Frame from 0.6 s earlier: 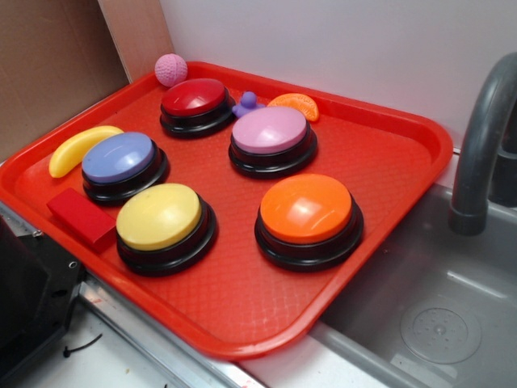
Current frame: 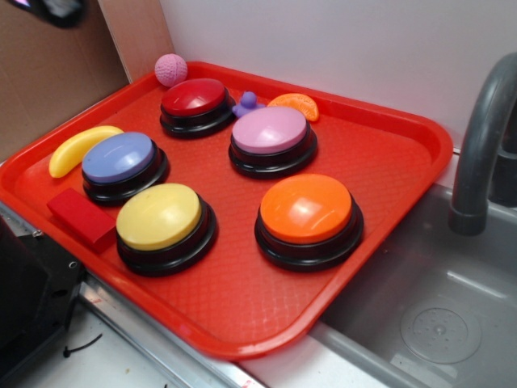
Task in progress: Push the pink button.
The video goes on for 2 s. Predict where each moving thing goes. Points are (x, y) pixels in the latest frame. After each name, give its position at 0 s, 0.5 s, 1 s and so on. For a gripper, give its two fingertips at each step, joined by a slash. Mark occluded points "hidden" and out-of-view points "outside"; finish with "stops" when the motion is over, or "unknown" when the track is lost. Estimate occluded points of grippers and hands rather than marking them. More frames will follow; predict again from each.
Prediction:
robot's right gripper: outside/(60, 9) (206, 69)/(246, 80) (259, 107)/(301, 128) (263, 111)/(301, 135) (221, 79)/(257, 98)

